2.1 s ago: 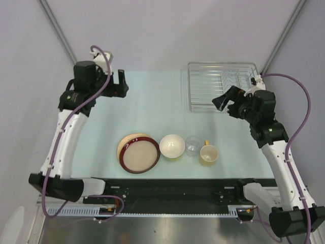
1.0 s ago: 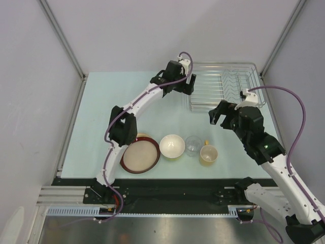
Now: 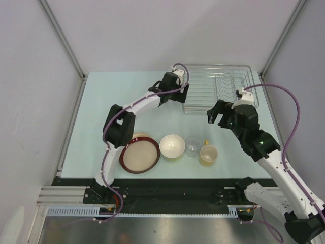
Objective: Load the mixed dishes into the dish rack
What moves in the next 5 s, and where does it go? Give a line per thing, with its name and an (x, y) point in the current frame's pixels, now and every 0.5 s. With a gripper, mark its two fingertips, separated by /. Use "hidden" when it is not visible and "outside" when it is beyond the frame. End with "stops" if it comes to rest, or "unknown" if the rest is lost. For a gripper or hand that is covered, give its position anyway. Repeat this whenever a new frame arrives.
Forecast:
wire dish rack: (219, 88) (192, 95) (183, 101) (177, 104) stops
robot's left gripper: (171, 94)/(185, 98) (140, 102)/(154, 104) (132, 111)/(146, 114) (125, 116)/(139, 119) (122, 101)/(138, 104) (115, 111)/(132, 116) (112, 116)/(130, 121) (113, 119)/(129, 124) stops
robot's right gripper: (208, 112)/(226, 114) (220, 106)/(237, 112) (212, 110)/(227, 115) (206, 105)/(219, 109) (193, 101)/(209, 102) (181, 142)/(195, 138) (175, 147)/(186, 142) (173, 143)/(183, 139) (172, 141)/(182, 137) (173, 140)/(184, 136) (178, 142)/(181, 140)

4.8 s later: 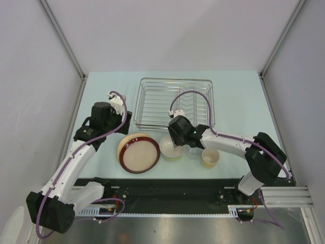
white bowl: (172, 146) (172, 146) (172, 146) (171, 145) (170, 144) (174, 125) (176, 113) (202, 81) (205, 83) (204, 92) (204, 96)
robot's left gripper: (112, 119)/(129, 124) (112, 119)/(129, 124) (112, 119)/(129, 125) (112, 119)/(129, 125) (112, 119)/(129, 125) (112, 119)/(129, 124) (112, 120)/(129, 125) (113, 111)/(129, 115) (113, 98)/(129, 100) (112, 99)/(128, 100) (112, 101)/(127, 102)
robot's right gripper: (175, 141)/(183, 138) (179, 141)/(183, 140) (180, 140)/(183, 139) (181, 141)/(183, 140) (182, 139)/(182, 139) (184, 130)/(184, 130) (205, 89)/(205, 89) (209, 80)/(209, 80) (209, 76)/(209, 76) (205, 86)/(205, 86) (203, 93)/(205, 91)

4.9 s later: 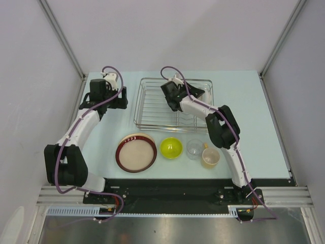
lime green bowl: (171, 148) (171, 148) (171, 148) (171, 148) (171, 148) (171, 148) (172, 148) (174, 115) (190, 110) (200, 115) (203, 117)
robot's left gripper: (111, 100)/(127, 102) (111, 101)/(127, 102) (108, 102)/(124, 103) (105, 106)/(122, 108) (106, 107)/(122, 109) (106, 108)/(123, 109) (106, 107)/(123, 109) (106, 107)/(123, 109) (107, 108)/(123, 110) stops
robot's right gripper: (204, 91)/(204, 91) (200, 94)/(207, 87) (176, 113)/(188, 106) (175, 147)/(186, 141) (173, 146)/(183, 142) (173, 146)/(181, 143) (179, 147)/(179, 146) (183, 113)/(183, 113) (203, 107)/(204, 107) (217, 108)/(218, 108) (212, 112)/(213, 112)

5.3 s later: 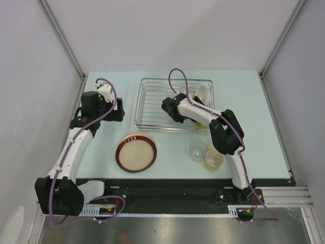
robot's left gripper: (107, 110)/(124, 112) (107, 110)/(123, 113) (101, 119)/(117, 125) (102, 136)/(115, 147) (104, 141)/(116, 153) (103, 142)/(114, 156) (104, 141)/(115, 154) (105, 139)/(116, 152) (113, 138)/(123, 152) (117, 139)/(126, 153) (114, 123)/(125, 138)
robot's right gripper: (207, 115)/(213, 111) (201, 108)/(210, 104) (169, 128)/(180, 124) (159, 149)/(167, 145) (160, 153)/(168, 150) (154, 159)/(161, 156) (153, 157)/(159, 155) (152, 156)/(157, 155) (151, 155)/(155, 154) (151, 153)/(153, 153) (151, 151)/(151, 151)

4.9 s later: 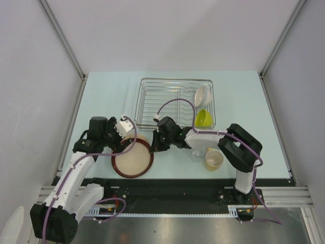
red-rimmed plate: (133, 158) (137, 157) (145, 152) (150, 148) (155, 129) (172, 80) (184, 77) (183, 76) (185, 81) (186, 82) (186, 85)
robot's left gripper: (116, 131)/(126, 145) (110, 132)/(121, 147) (105, 126)/(118, 138) (108, 126)/(121, 136) stops
robot's right gripper: (151, 152)/(151, 152) (156, 151)/(156, 151) (164, 142)/(164, 142) (166, 138)/(166, 138) (166, 130)/(166, 130) (191, 71)/(191, 71) (198, 70)/(198, 70) (194, 65)/(194, 65) (193, 72)/(193, 72) (196, 74)/(196, 74) (195, 77)/(195, 77)

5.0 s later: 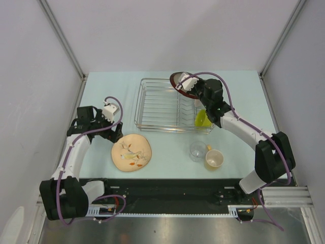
robot's left gripper: (109, 127)/(122, 135) (109, 126)/(122, 135) (109, 125)/(122, 134) (109, 125)/(122, 134) (109, 125)/(122, 134) (109, 125)/(122, 134) (109, 125)/(122, 134) (108, 125)/(122, 134) (108, 125)/(122, 133) (108, 125)/(122, 133) (103, 123)/(118, 133)
robot's right gripper: (195, 77)/(195, 77) (190, 78)/(190, 78) (188, 77)/(188, 77) (184, 77)/(184, 77) (181, 78)/(181, 78) (183, 76)/(183, 76) (185, 75)/(185, 75) (187, 76)/(187, 76) (189, 79)/(189, 79) (190, 84)/(200, 71) (175, 94)/(192, 81)

